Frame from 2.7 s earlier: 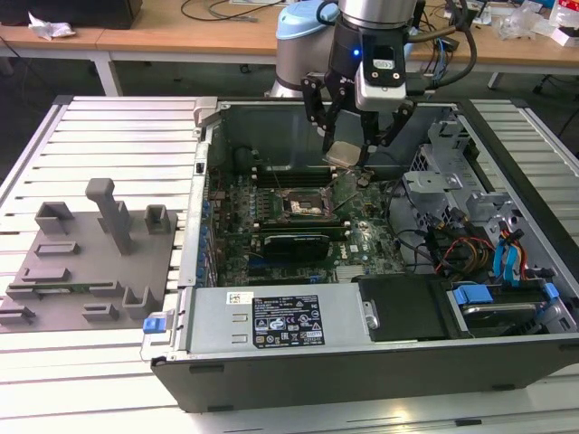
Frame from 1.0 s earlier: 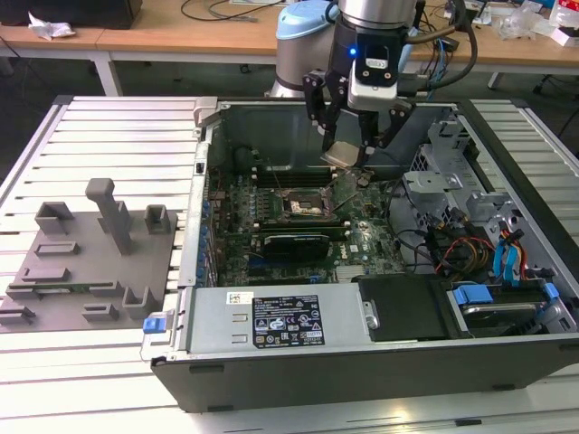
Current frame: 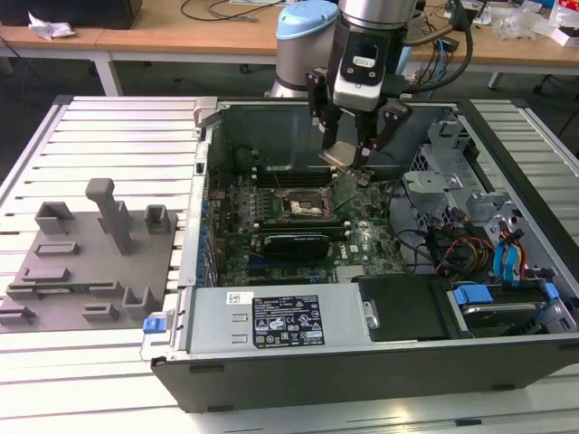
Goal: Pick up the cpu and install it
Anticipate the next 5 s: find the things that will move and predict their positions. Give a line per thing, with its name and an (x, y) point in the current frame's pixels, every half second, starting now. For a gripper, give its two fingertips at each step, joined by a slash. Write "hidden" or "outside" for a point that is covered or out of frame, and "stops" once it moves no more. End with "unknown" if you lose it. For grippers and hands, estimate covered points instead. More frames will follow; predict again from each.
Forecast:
gripper: (355, 172)/(329, 156) (353, 172)/(329, 156) (352, 173)/(330, 155) (351, 173)/(330, 155) (350, 174)/(330, 155) (349, 174)/(331, 155) (347, 174)/(331, 154) (346, 174)/(332, 154) (345, 175)/(332, 154) (342, 176)/(332, 155) (340, 178)/(331, 157)

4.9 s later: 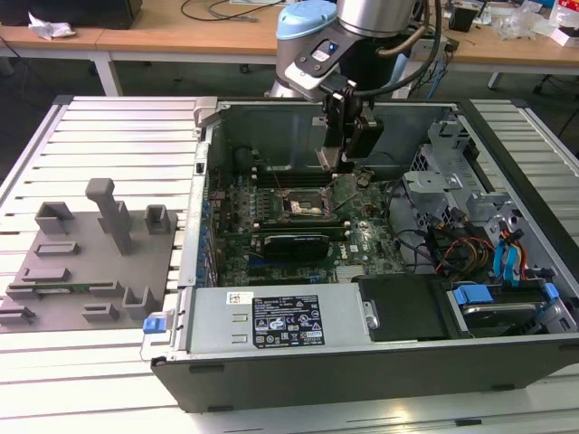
square silver CPU: (335, 159) (334, 163) (332, 166) (331, 170) (330, 171) (330, 172) (329, 174) (329, 175) stops
gripper: (340, 178)/(331, 157) (339, 181)/(330, 160) (338, 185)/(329, 164) (337, 188)/(328, 167) (335, 189)/(327, 168) (335, 190)/(326, 169) (335, 191)/(326, 170) (334, 193)/(326, 172) (334, 195)/(325, 174) stops

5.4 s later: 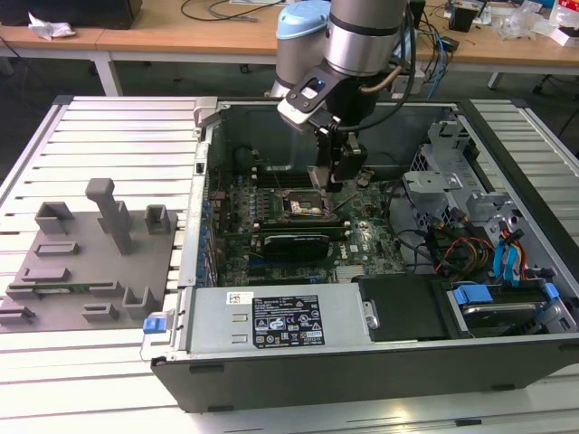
square silver CPU: (325, 179) (324, 179) (322, 181) (319, 182) (317, 182) (316, 184) (315, 187) (314, 189) (312, 190) (310, 192) (308, 193)
gripper: (330, 195)/(322, 175) (328, 196)/(321, 176) (326, 198)/(320, 178) (324, 200)/(318, 179) (320, 198)/(314, 178) (319, 200)/(314, 180) (319, 202)/(314, 183) (318, 204)/(313, 185) (310, 206)/(306, 186) stops

